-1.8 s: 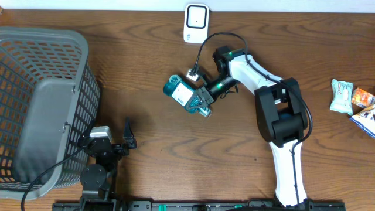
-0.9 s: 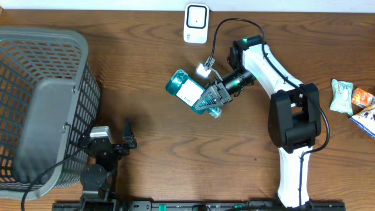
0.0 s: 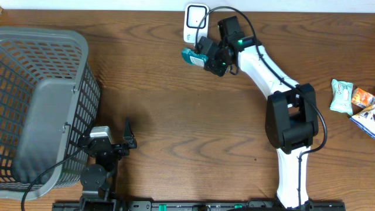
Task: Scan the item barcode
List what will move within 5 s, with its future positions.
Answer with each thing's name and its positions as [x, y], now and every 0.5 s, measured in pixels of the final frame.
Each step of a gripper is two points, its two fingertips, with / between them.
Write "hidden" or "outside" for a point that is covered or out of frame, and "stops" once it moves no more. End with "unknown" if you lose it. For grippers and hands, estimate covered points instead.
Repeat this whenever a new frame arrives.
blue mouthwash bottle: [201, 60] [199, 54] [194, 41] [187, 29] [184, 7] [183, 7] [175, 17] [182, 22] [238, 77] [294, 132] [301, 139]
white barcode scanner: [196, 23] [195, 22] [190, 17] stops
pale teal packet: [342, 97] [342, 97] [342, 97] [342, 97] [342, 97] [342, 97] [342, 97] [342, 97] [352, 108] [363, 119] [364, 120]
robot's right gripper: [206, 66]/[209, 60] [206, 66]/[209, 60] [204, 44]/[207, 38] [196, 34]/[199, 28] [196, 16]/[200, 10] [192, 13]/[195, 7] [183, 20]/[183, 14] [193, 17]/[194, 10] [304, 63]/[312, 61] [314, 80]/[332, 86] [282, 42]/[313, 49]

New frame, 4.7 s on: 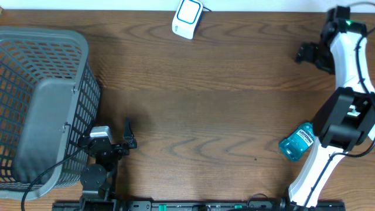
blue mouthwash bottle: [301, 139] [301, 139] [305, 139] [325, 137] [339, 135] [343, 134] hidden [343, 134] stops
robot's right gripper: [300, 60]/[327, 70] [268, 60]/[299, 66] [267, 130]/[267, 130] [281, 153]/[286, 154] [318, 139]/[329, 145] [292, 124]/[318, 140] [290, 115]/[319, 127] [287, 134]/[324, 134] [274, 118]/[308, 114] [263, 123]/[294, 117] [263, 123]/[294, 117]

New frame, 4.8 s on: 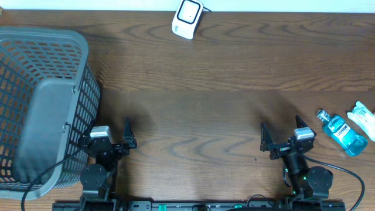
robot's right gripper: [263, 123]/[294, 117] [263, 123]/[294, 117] [263, 123]/[294, 117] [263, 123]/[295, 116] [264, 123]/[297, 116] [285, 119]/[320, 120] [288, 118]/[323, 122] [280, 119]/[315, 119] stops

